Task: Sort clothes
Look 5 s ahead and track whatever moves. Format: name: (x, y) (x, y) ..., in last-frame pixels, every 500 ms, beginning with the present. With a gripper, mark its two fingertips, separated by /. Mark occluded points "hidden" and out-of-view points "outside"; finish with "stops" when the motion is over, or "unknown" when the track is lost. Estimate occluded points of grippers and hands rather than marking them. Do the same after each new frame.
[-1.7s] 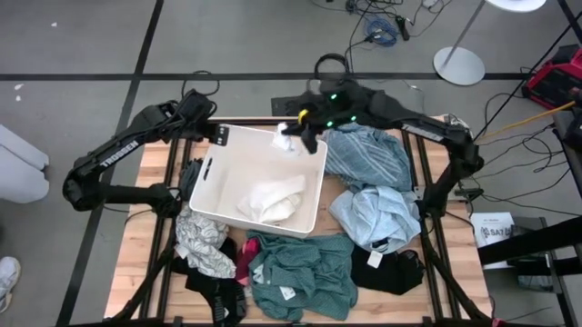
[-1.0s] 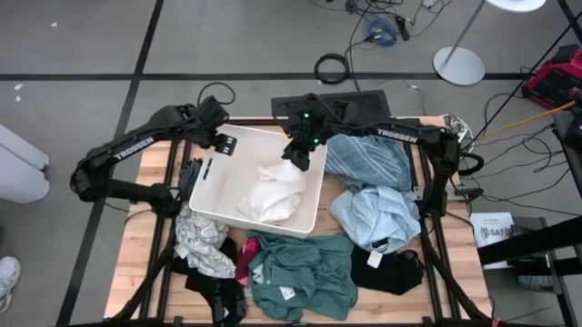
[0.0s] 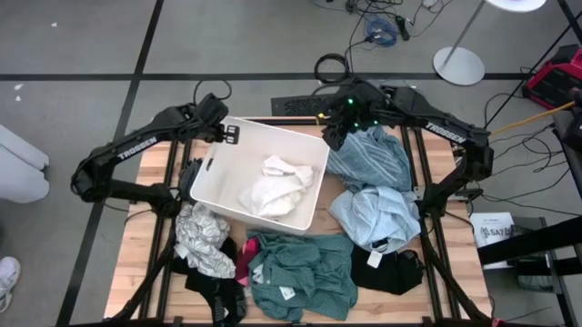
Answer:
white plastic bin: (260, 175) (265, 158) (267, 152) stops
white sock: (287, 170) (285, 152) (284, 145) stops
robot's left gripper: (221, 133)/(222, 133) (216, 122)/(217, 122) (212, 129)/(220, 128) (199, 118)/(209, 120) (216, 126)/(221, 131) (268, 158)/(272, 166) (277, 224)/(281, 233) (257, 238)/(261, 248) (239, 223)/(243, 235) (249, 232)/(253, 243) (265, 226)/(269, 236)
robot's right gripper: (324, 131)/(332, 122) (333, 132)/(338, 121) (352, 130)/(357, 121) (357, 140)/(365, 135) (357, 154)/(365, 149) (350, 196)/(354, 187) (359, 231)/(357, 221) (347, 228)/(347, 218) (339, 230)/(342, 222) (339, 218)/(343, 210) (377, 178)/(385, 170)

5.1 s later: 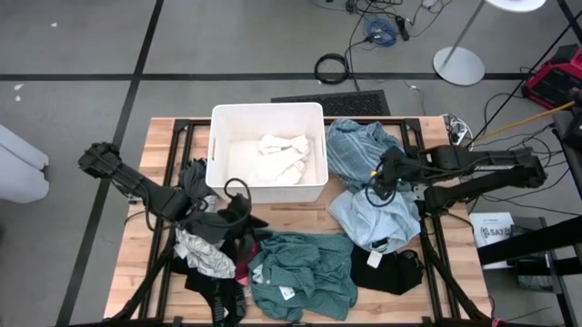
maroon sock: (246, 257) (246, 257) (246, 257) (246, 257) (246, 257) (246, 257) (246, 257) (246, 257) (259, 240) (280, 204) (304, 204)
robot's left gripper: (269, 225)/(273, 235) (266, 226)/(270, 236) (249, 243)/(254, 252) (247, 244)/(253, 254) (252, 247)/(254, 250) (254, 239)/(255, 240) (253, 243)/(257, 254) (253, 246)/(253, 248) (263, 236)/(263, 236) (280, 193)/(280, 193) (300, 191)/(300, 191)
robot's right gripper: (377, 177)/(385, 169) (360, 185)/(365, 176) (360, 188)/(365, 178) (361, 187)/(366, 178) (362, 188)/(367, 178) (361, 188)/(366, 178) (361, 188)/(365, 178) (361, 188)/(365, 178) (348, 191)/(350, 181) (326, 181)/(323, 171) (310, 197)/(307, 187)

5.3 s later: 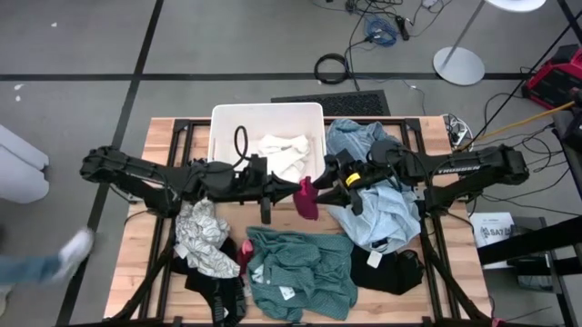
maroon sock: (306, 200) (304, 202) (302, 169) (290, 141) (282, 142) (283, 154) stops
robot's left gripper: (301, 186)/(301, 186) (301, 184)/(301, 186) (290, 203)/(292, 210) (276, 215)/(279, 221) (257, 220)/(262, 226) (255, 227)/(260, 233) (242, 242)/(247, 248) (243, 247)/(250, 252) (254, 254)/(260, 258) (247, 242)/(247, 242) (247, 234)/(248, 234)
robot's right gripper: (312, 200)/(307, 189) (308, 191)/(308, 191) (306, 150)/(306, 150) (285, 130)/(285, 130) (279, 129)/(279, 129) (285, 133)/(289, 124) (303, 150)/(305, 136) (316, 170)/(318, 158) (321, 169)/(323, 158) stops

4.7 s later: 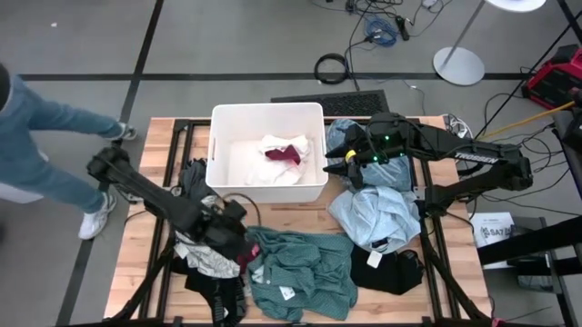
maroon sock with pink tip: (247, 256) (247, 256) hidden hidden hidden (288, 214) (297, 201) (298, 203) (299, 204) (298, 182) (295, 152)
robot's left gripper: (247, 229)/(247, 229) (248, 241)/(251, 244) (246, 250)/(259, 256) (252, 245)/(263, 250) (257, 248)/(257, 249) (287, 208)/(288, 209) (296, 195)/(296, 196) (296, 197)/(296, 197) (295, 198)/(295, 199) (283, 206)/(285, 209) (274, 205)/(276, 208)
robot's right gripper: (324, 169)/(325, 157) (324, 171)/(326, 159) (327, 181)/(328, 168) (330, 183)/(330, 170) (330, 183)/(331, 171) (320, 188)/(317, 175) (301, 206)/(298, 193) (298, 207)/(295, 196) (296, 201)/(296, 201) (299, 186)/(299, 186) (298, 143)/(298, 143)

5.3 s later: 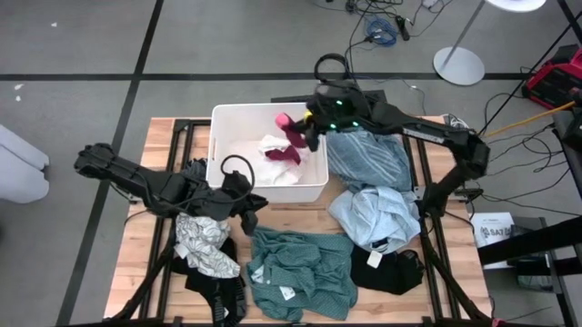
maroon sock with pink tip: (292, 131) (285, 136) (278, 139) (273, 141) stops
white and grey patterned garment: (204, 239) (204, 239) (204, 239) (204, 239) (204, 239) (204, 239) (204, 239) (204, 239) (204, 239) (218, 240) (258, 216)
robot's left gripper: (266, 199)/(268, 202) (246, 181)/(248, 184) (237, 183)/(240, 186) (228, 201)/(230, 205) (227, 222)/(229, 226) (214, 228)/(217, 230) (210, 232)/(220, 237) (208, 229)/(222, 237) (213, 231)/(214, 231) (237, 219)/(237, 219) (264, 177)/(264, 178)
robot's right gripper: (289, 128)/(289, 128) (281, 132)/(281, 131) (282, 136)/(288, 130) (294, 135)/(298, 124) (317, 183)/(318, 170) (326, 200)/(328, 191) (327, 203)/(327, 193) (327, 203)/(327, 192) (327, 202)/(328, 192) (318, 195)/(317, 184) (314, 191)/(311, 179)

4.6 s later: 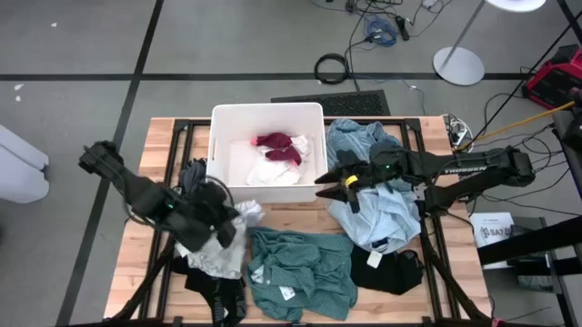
white and grey patterned garment: (221, 240) (267, 210) (277, 202) (280, 201) (287, 200) (310, 195) (315, 183) (315, 133) (285, 104) (262, 132) (268, 153)
robot's left gripper: (241, 210)/(242, 211) (267, 174)/(268, 174) (277, 170)/(277, 170) (296, 164)/(296, 164) (290, 171)/(290, 171) (270, 187)/(270, 188) (272, 188)/(274, 194) (260, 189)/(265, 199) (256, 176)/(263, 186) (255, 183)/(262, 193) (255, 181)/(262, 191)
robot's right gripper: (316, 194)/(315, 183) (313, 192)/(310, 180) (307, 198)/(304, 177) (288, 200)/(284, 176) (291, 190)/(291, 189) (312, 176)/(312, 176) (320, 159)/(320, 159) (324, 98)/(324, 98) (276, 69)/(276, 69) (251, 107)/(251, 106) (262, 141)/(262, 140)

